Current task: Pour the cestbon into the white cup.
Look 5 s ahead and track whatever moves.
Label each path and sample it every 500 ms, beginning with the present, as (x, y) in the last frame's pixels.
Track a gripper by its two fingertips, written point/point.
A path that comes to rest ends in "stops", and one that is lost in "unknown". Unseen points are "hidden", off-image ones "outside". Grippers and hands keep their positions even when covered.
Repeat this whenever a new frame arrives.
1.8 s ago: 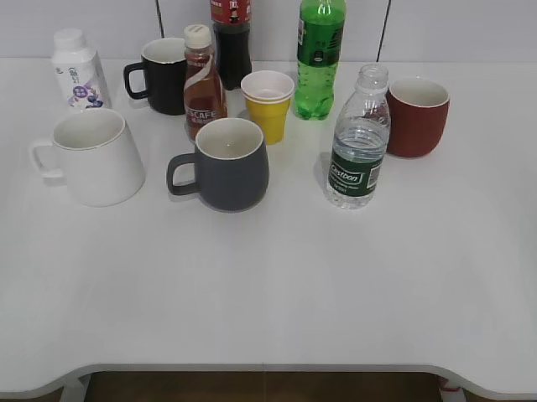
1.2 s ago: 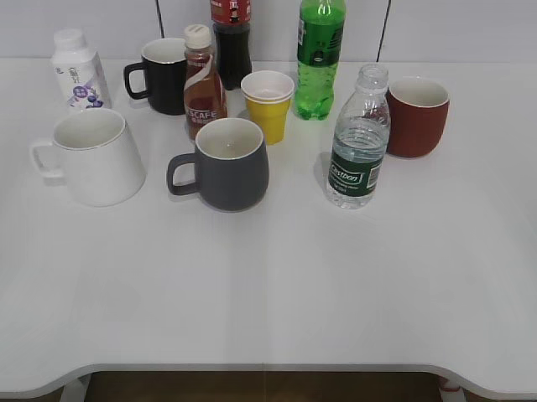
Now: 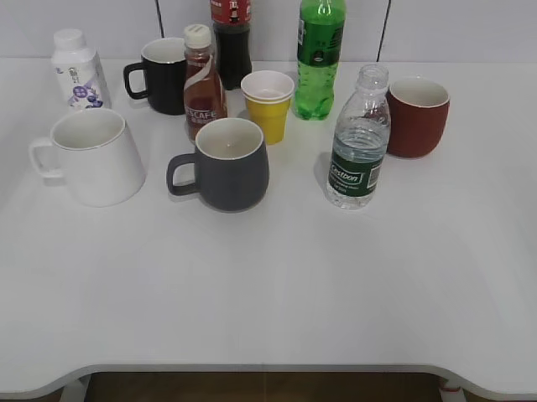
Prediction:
white mug: (90, 157) (90, 157) (90, 157) (88, 154) (80, 142) (69, 123) (64, 114) (74, 119) (137, 154) (212, 198) (224, 207)
clear Cestbon water bottle: (359, 139) (359, 139) (359, 139) (359, 139) (359, 139) (359, 139) (359, 139) (362, 138) (345, 121) (316, 98) (309, 94)
robot's left gripper: outside outside outside/(25, 168) (22, 149)/(47, 152) (43, 142)/(46, 142) (24, 92)/(26, 93) (13, 76)/(15, 77) (31, 82)/(33, 83) (101, 100)/(103, 102) (191, 142)/(193, 144) (193, 143)/(195, 145)
robot's right gripper: outside outside outside outside outside outside (416, 162)/(466, 146) (342, 159)/(395, 147) (319, 163)/(352, 154) (309, 126)/(327, 86) (314, 120)/(318, 73)

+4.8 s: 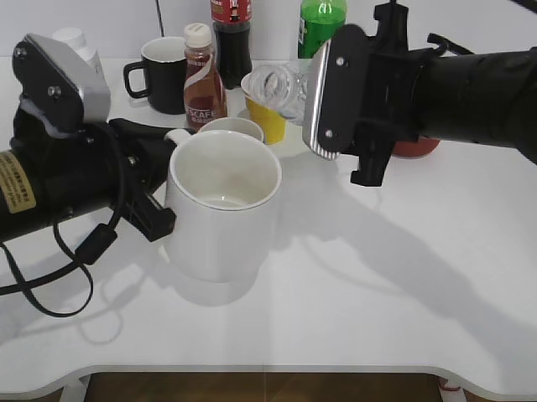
white mug: (222, 204) (230, 212) (238, 219) (246, 226) (256, 235) (255, 235) (216, 178) (171, 113) (147, 124) (127, 145) (113, 161)
clear Cestbon water bottle: (309, 92) (311, 99) (311, 105) (308, 109) (307, 108) (306, 101) (324, 82) (346, 63) (367, 66) (388, 73) (403, 77)
robot's left gripper: (192, 142)/(194, 143) (202, 157)/(204, 158) (208, 155)/(210, 156) (224, 181)/(226, 183) (223, 180)/(225, 182) (222, 181)/(224, 182) (226, 169)/(228, 171) (143, 79)/(146, 80) (30, 61)/(32, 62) (68, 129)/(70, 129) (78, 142)/(83, 143)
robot's right gripper: (313, 120)/(320, 74) (316, 119)/(316, 73) (317, 119)/(314, 73) (317, 112)/(308, 67) (314, 99)/(303, 55) (313, 96)/(301, 52) (308, 108)/(314, 61) (307, 76)/(341, 52) (370, 85)/(406, 73) (367, 101)/(401, 90) (367, 101)/(401, 90)

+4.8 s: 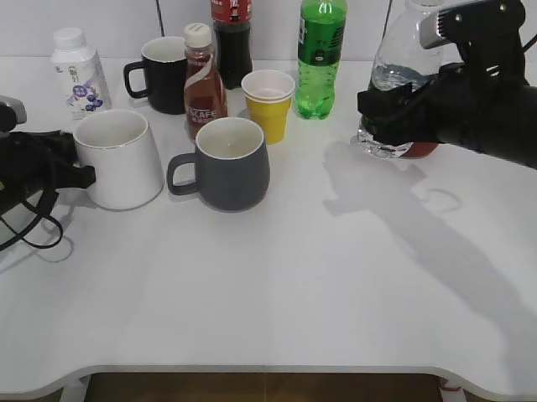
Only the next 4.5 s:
clear Cestbon water bottle: (403, 77) (395, 86) (376, 108) (364, 133) (358, 138) stops
robot's left gripper: (80, 138)/(82, 138) (68, 150)/(81, 152) (51, 149)/(72, 154) (35, 152)/(59, 159) outside/(11, 127) outside outside stops
robot's right gripper: (367, 101)/(401, 90) (366, 101)/(401, 91) (347, 129)/(378, 119) (327, 160)/(360, 145) (342, 87)/(386, 67) (475, 10)/outside outside stops

